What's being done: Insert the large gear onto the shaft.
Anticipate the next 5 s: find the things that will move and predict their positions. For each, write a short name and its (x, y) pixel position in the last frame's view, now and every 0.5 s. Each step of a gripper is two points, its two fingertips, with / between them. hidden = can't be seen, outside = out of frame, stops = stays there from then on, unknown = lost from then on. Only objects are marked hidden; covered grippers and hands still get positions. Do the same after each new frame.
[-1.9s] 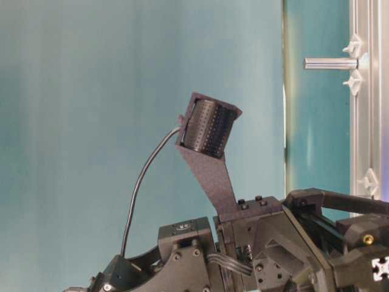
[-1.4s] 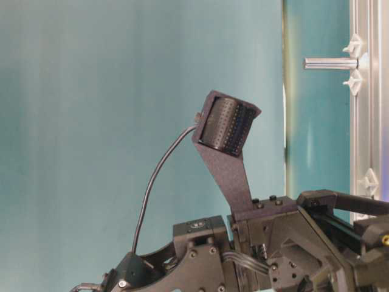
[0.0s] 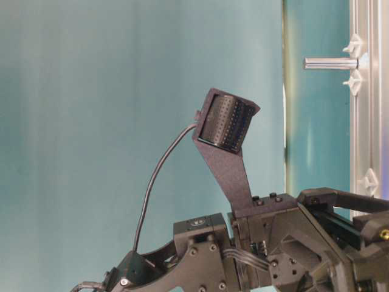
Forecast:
large blue gear: hidden hidden hidden hidden (387, 250) (362, 216) (289, 165) (268, 124) (261, 84) (276, 57) (285, 56)
black robot gripper: outside outside outside outside outside (363, 229)/(340, 215) (280, 171)/(267, 167) (261, 130)/(251, 127) (255, 89)/(245, 90) (272, 58)/(261, 62) (279, 55)/(269, 59)

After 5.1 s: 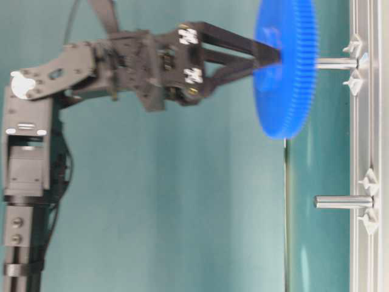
large blue gear: (286, 57) (303, 63) (303, 61) (301, 61) (297, 64) (300, 60) (308, 58) (309, 65) (310, 67) (313, 65) (321, 64)
black robot gripper: (280, 56)/(270, 60) (300, 62)/(287, 65) (300, 60)/(287, 64) (298, 58)/(285, 63) (294, 63)/(281, 68) (297, 55)/(284, 62) (306, 52)/(290, 59) (309, 61)/(292, 68) (309, 64)/(292, 69) (311, 61)/(296, 67) (320, 60)/(304, 66)

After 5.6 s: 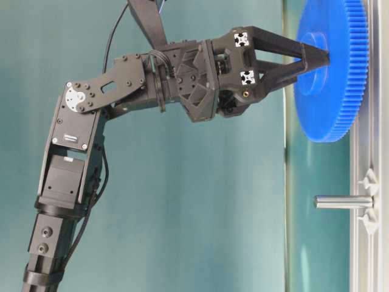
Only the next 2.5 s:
large blue gear: (331, 63) (330, 63) (328, 63) (334, 63) (348, 63) (348, 63)
black robot gripper: (329, 58)/(314, 64) (328, 57)/(313, 64) (325, 58)/(310, 64) (321, 61)/(303, 69) (316, 67)/(294, 76) (305, 59)/(284, 70)

